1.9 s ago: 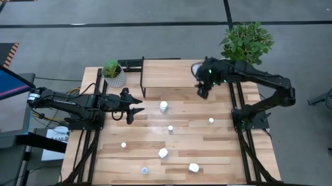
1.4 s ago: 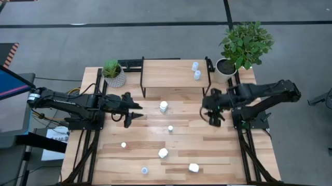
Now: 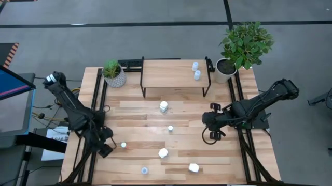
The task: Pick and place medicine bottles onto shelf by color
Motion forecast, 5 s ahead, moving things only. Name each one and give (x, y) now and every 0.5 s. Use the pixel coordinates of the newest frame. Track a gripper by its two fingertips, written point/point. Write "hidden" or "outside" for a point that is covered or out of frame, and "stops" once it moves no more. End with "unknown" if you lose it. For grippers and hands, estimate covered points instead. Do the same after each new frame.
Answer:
robot's left gripper: (104, 152)/(108, 155) (118, 169)/(120, 174) (114, 164)/(117, 168) (128, 139)/(129, 144) (138, 146)/(137, 150) (126, 143)/(127, 147) (121, 138)/(125, 145) (116, 138)/(120, 146) (116, 140)/(120, 147) (122, 140)/(126, 147) (123, 141)/(127, 148)

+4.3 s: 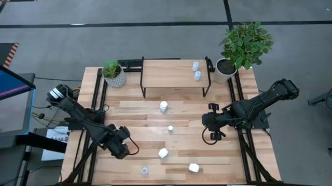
robot's left gripper: (121, 140)/(125, 146) (123, 140)/(127, 147) (122, 141)/(126, 148) (123, 142)/(126, 147) (123, 143)/(125, 146) (128, 142)/(129, 145) (148, 116)/(149, 119) (154, 77)/(155, 81) (153, 68)/(154, 71) (149, 69)/(150, 72) (148, 75)/(149, 78)

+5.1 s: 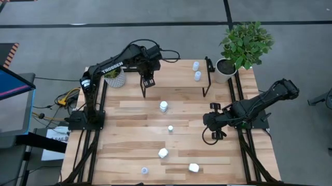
robot's left gripper: (149, 76)/(150, 79) (150, 77)/(150, 80) (150, 77)/(151, 80) (149, 75)/(151, 80) (149, 75)/(151, 80) (150, 76)/(152, 82) (151, 77)/(152, 82) (157, 74)/(159, 79) (158, 93)/(158, 99) (139, 108)/(139, 114) (138, 117)/(138, 123)
robot's right gripper: (207, 127)/(207, 122) (207, 127)/(207, 122) (208, 126)/(208, 122) (208, 126)/(208, 122) (208, 126)/(208, 122) (208, 126)/(208, 122) (209, 126)/(209, 121) (209, 126)/(209, 121) (219, 123)/(221, 119) (226, 130)/(228, 126) (223, 132)/(226, 128)

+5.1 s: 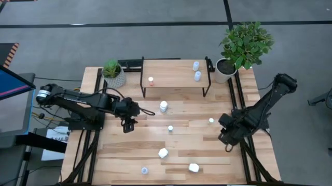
yellow-green bottle with white cap: (211, 121) hidden hidden hidden hidden hidden hidden (179, 85) hidden hidden hidden
robot's right gripper: (221, 132)/(224, 127) (216, 129)/(221, 121) (211, 126)/(218, 118) (208, 124)/(214, 117) (209, 124)/(214, 119) (208, 123)/(211, 120) (187, 115)/(188, 111) (176, 87)/(177, 84) (171, 79)/(172, 76) (169, 83)/(170, 80) (174, 84)/(175, 81)

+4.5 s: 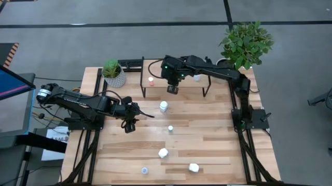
robot's right gripper: (169, 83)/(170, 80) (174, 84)/(175, 81) (174, 84)/(175, 79) (173, 84)/(174, 78) (174, 80)/(175, 73) (181, 82)/(183, 76) (192, 91)/(193, 88) (183, 92)/(185, 89) (179, 86)/(182, 83) (177, 83)/(179, 81) (177, 82)/(179, 79)

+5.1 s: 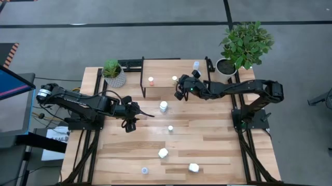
robot's left gripper: (138, 113)/(139, 119) (138, 113)/(139, 119) (143, 113)/(144, 119) (172, 104)/(173, 110) (190, 98)/(191, 104) (189, 89)/(190, 92) (184, 84)/(184, 84) (180, 80)/(180, 80) (178, 79)/(178, 79) (178, 81)/(178, 81) (183, 82)/(183, 82)
robot's right gripper: (177, 82)/(179, 79) (176, 81)/(178, 79) (183, 86)/(185, 83) (208, 101)/(210, 97) (217, 105)/(218, 102) stops

